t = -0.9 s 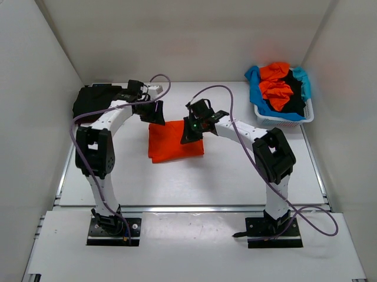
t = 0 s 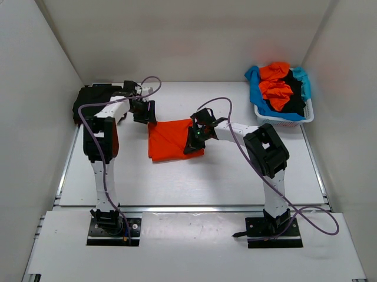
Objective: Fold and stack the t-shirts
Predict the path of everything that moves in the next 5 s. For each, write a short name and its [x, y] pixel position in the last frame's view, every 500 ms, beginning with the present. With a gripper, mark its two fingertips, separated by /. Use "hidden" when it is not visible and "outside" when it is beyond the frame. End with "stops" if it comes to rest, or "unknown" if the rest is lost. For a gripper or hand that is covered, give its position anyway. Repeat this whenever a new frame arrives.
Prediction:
folded orange t-shirt: [176, 140] [176, 140] [176, 140] [179, 140] [182, 141] [178, 138] [164, 123] [152, 116] [143, 106] [125, 101] [108, 99]
robot's left gripper: [148, 123]/[157, 123] [141, 129]/[155, 129] [147, 141]/[159, 139] [156, 143]/[166, 138] [164, 144]/[164, 144] [160, 132]/[161, 132] [150, 116]/[150, 116] [139, 105]/[139, 105] [129, 93]/[130, 93] [112, 87]/[112, 87] [87, 87]/[87, 87]
robot's right gripper: [185, 153]/[186, 153] [184, 152]/[185, 152] [200, 137]/[201, 137] [204, 143]/[205, 143] [200, 143]/[201, 143] [203, 147]/[204, 147] [211, 144]/[212, 144] [215, 145]/[216, 146] [219, 150]/[220, 150] [221, 152]/[222, 152] [221, 153]/[222, 154]

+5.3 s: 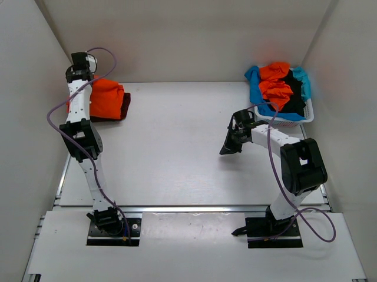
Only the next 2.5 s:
robot's left gripper: [78, 91]/[78, 91] [68, 92]/[85, 97] [99, 92]/[117, 96] [168, 128]/[180, 141] [164, 178]/[171, 195] [160, 185]/[167, 201]
robot's right gripper: [221, 152]/[222, 153] [219, 153]/[220, 153] [222, 151]/[223, 151] [246, 149]/[254, 152] [250, 165]/[272, 173] [249, 169]/[271, 177]

